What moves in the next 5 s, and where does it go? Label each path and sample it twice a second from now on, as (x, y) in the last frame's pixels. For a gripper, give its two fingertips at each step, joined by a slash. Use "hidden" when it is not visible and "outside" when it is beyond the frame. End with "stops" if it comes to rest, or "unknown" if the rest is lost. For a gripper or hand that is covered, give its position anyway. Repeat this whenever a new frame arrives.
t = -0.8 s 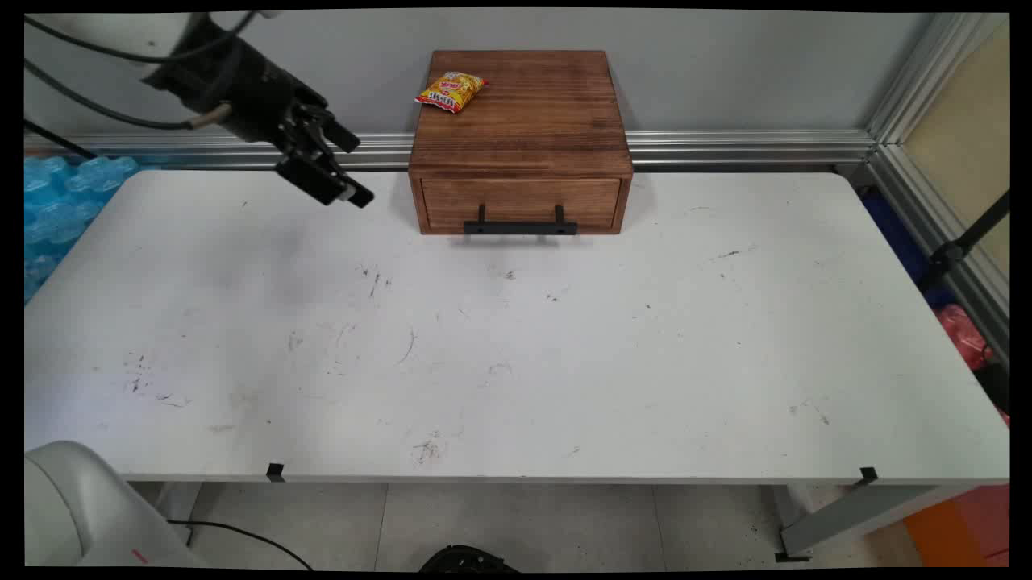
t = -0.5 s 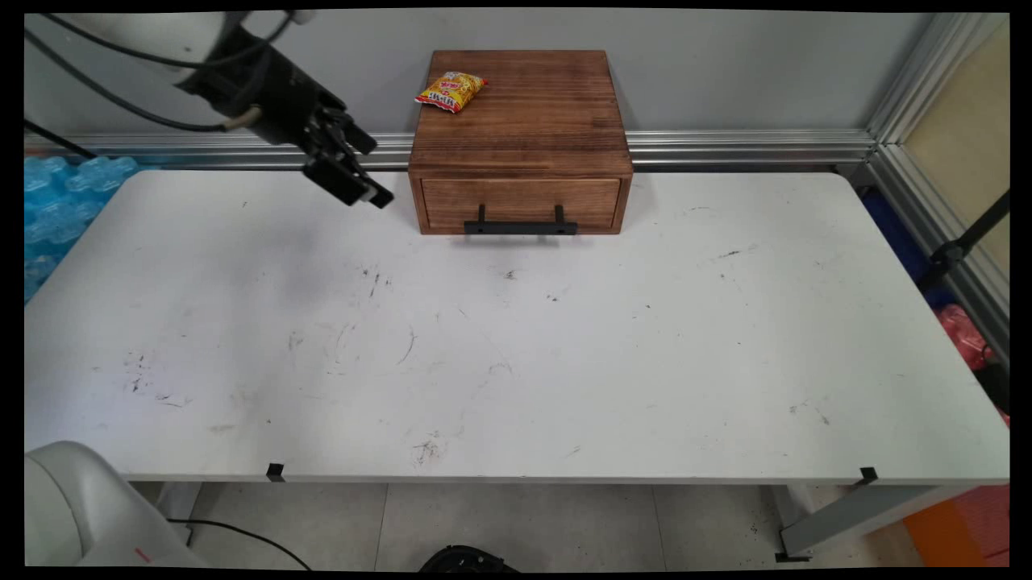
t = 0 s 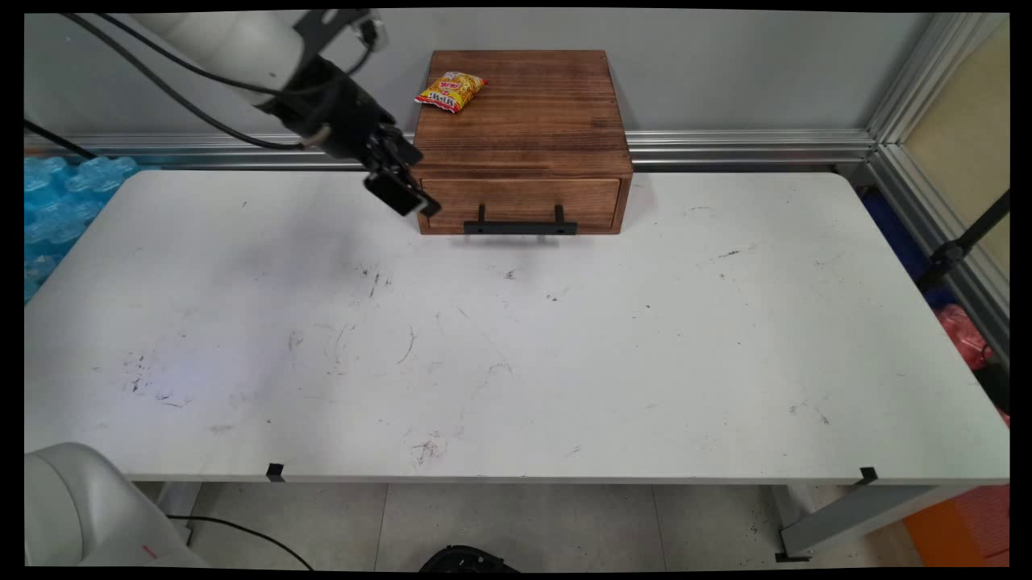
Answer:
wooden drawer with black handle: (519, 147) (519, 147) (519, 147) (519, 147) (519, 147) (519, 147) (519, 149) (519, 153) (520, 160) (521, 168) (521, 177)
black robot gripper: (434, 209)/(416, 158) (469, 215)/(453, 165) (503, 222)/(490, 173) (519, 239)/(505, 188) (525, 245)/(512, 196) (525, 253)/(512, 204) (523, 263)/(510, 214) (524, 274)/(510, 224) (527, 285)/(513, 234) (531, 296)/(516, 246) (533, 310)/(517, 259)

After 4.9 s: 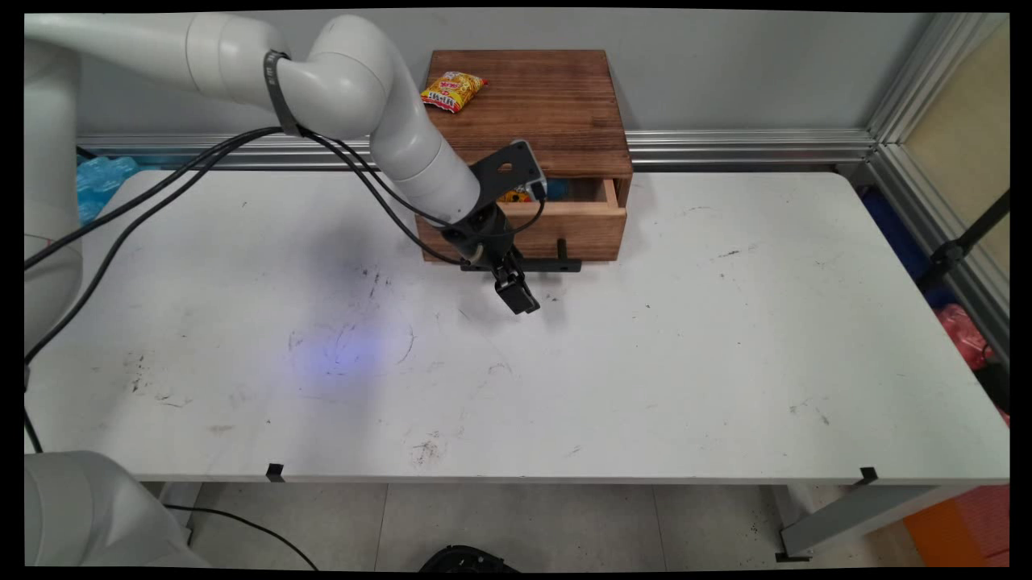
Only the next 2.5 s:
wooden drawer with black handle: (521, 176) (521, 189) (521, 205) (522, 224) (522, 241) (522, 251)
small blue box: (537, 184) (537, 196) (537, 211) (538, 227) (539, 242) (540, 251)
orange snack packet: (516, 198) (516, 211) (516, 227) (516, 244) (517, 261) (518, 272)
black robot gripper: (534, 308)/(518, 256) (532, 326)/(517, 274) (527, 349)/(513, 295) (519, 375)/(506, 318) (512, 397)/(499, 338) (508, 411)/(497, 350)

